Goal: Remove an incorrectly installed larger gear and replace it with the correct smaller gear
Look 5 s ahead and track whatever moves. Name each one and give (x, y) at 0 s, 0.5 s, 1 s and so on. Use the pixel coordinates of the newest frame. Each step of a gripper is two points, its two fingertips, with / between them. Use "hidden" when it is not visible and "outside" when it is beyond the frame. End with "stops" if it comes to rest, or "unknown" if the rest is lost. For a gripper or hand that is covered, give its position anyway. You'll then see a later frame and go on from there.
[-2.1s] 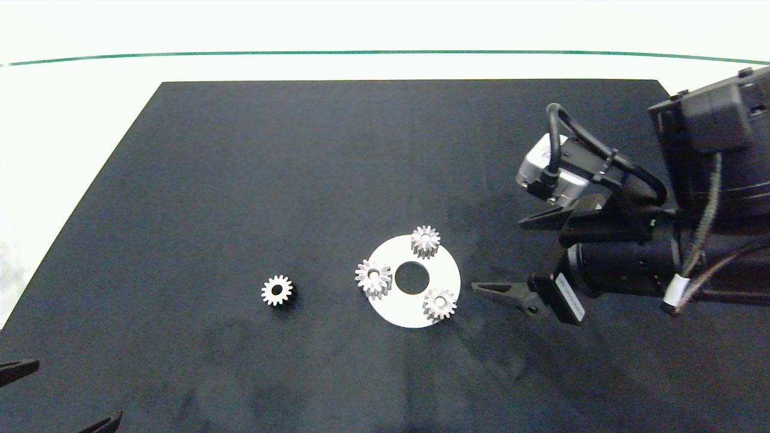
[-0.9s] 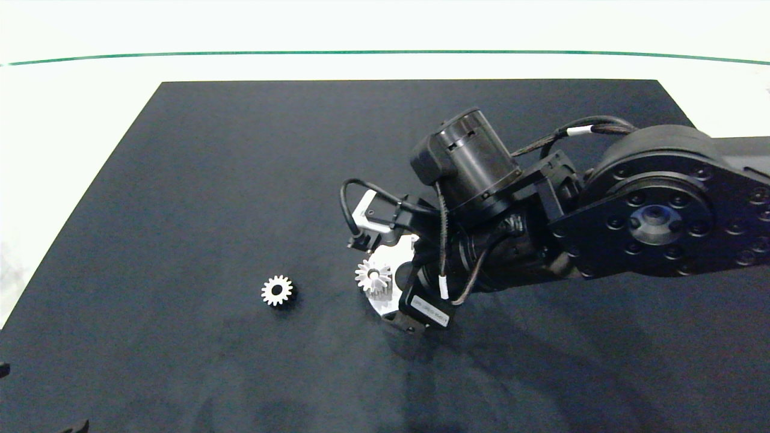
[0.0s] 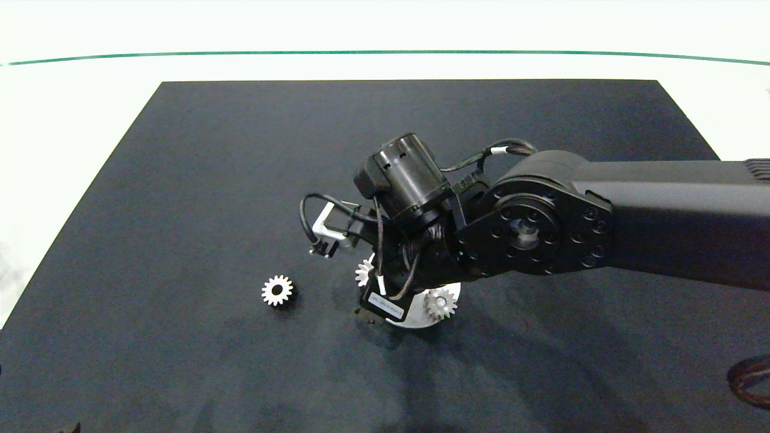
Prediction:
larger silver gear: (374, 279) (374, 279) (374, 279) (374, 279) (374, 279) (374, 279) (388, 274) (408, 266) (428, 258) (519, 267) (554, 270)
robot's left gripper: outside outside outside outside outside outside outside outside outside outside (6, 377)/(90, 425)
robot's right gripper: (357, 306)/(387, 242) (356, 303)/(382, 249) (359, 299)/(380, 255) (365, 292)/(381, 257) (367, 288)/(379, 263) (369, 286)/(377, 268) (369, 282)/(377, 263) (376, 276)/(385, 256) (420, 267)/(431, 247) (521, 277)/(531, 259) (554, 276)/(566, 262)

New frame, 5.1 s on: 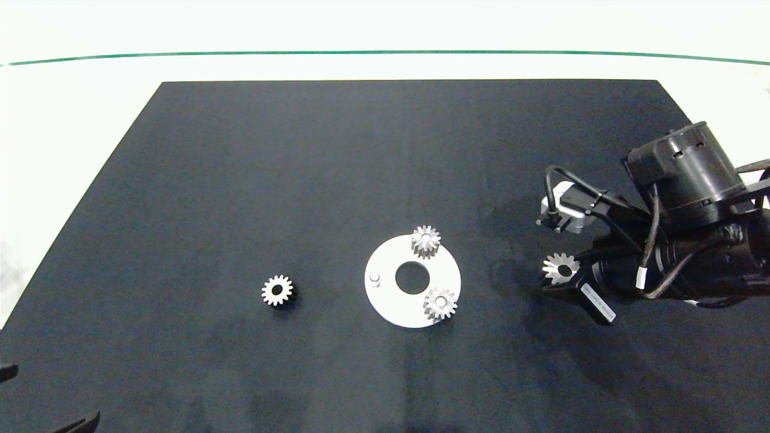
larger silver gear: (558, 271) (567, 277) (575, 284) stops
robot's left gripper: (7, 378)/(90, 425) (7, 379)/(91, 426) (10, 382)/(93, 431) (27, 382)/outside (101, 344)/(168, 398) (159, 308)/(218, 350) (198, 291)/(254, 332) (227, 282)/(281, 325) (248, 277)/(300, 320) (254, 274)/(305, 314) (260, 275)/(304, 310)
robot's right gripper: (556, 280)/(568, 265) (570, 288)/(583, 275) (561, 308)/(605, 265) (604, 304)/(656, 257) (666, 283)/(735, 241) (685, 289)/(758, 244) (692, 288)/(766, 243) (694, 290)/(768, 246) (695, 291)/(769, 246) (698, 295)/outside (700, 296)/outside

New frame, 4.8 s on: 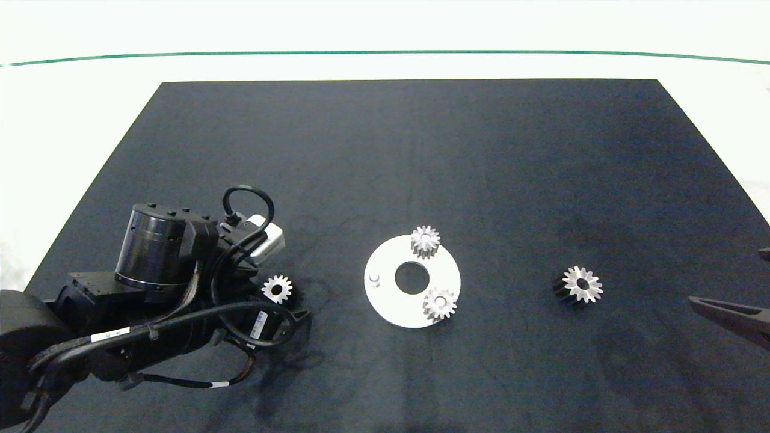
smaller silver gear: (279, 291) (279, 291) (279, 291) (279, 291) (278, 291) (276, 292) (276, 298) (308, 297) (346, 289) (362, 278) (368, 273)
robot's left gripper: (257, 275)/(305, 313) (262, 277)/(302, 308) (266, 282)/(298, 307) (271, 286)/(295, 305) (276, 288)/(292, 300) (277, 292)/(289, 300) (270, 299)/(282, 309) (304, 295)/(315, 308) (349, 284)/(361, 297) (362, 275)/(373, 287) (365, 271)/(377, 282)
robot's right gripper: (699, 296)/outside (703, 296)/outside (705, 295)/outside (705, 295)/outside (705, 294)/outside (705, 295)/outside (705, 296)/outside (719, 296)/outside (741, 302)/outside stops

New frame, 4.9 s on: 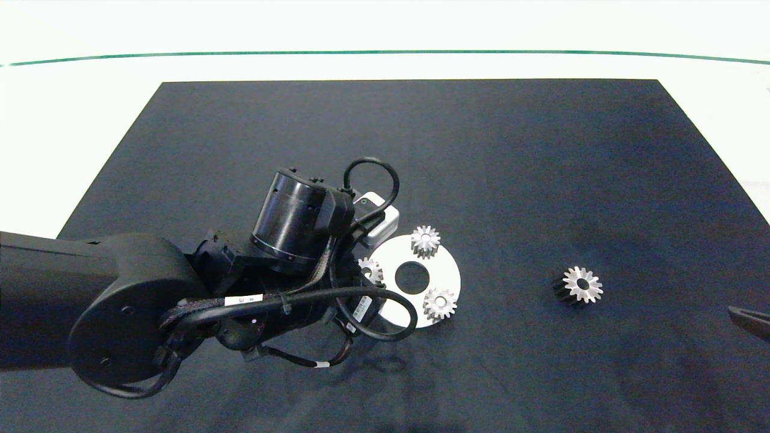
robot's left gripper: (365, 272)/(376, 283) (370, 274)/(381, 285) (374, 270)/(385, 281) (354, 252)/(404, 301) (353, 254)/(403, 302) (330, 258)/(382, 311) (329, 238)/(384, 289) (331, 227)/(384, 276) (322, 224)/(373, 271) (329, 216)/(380, 261) (317, 216)/(370, 262)

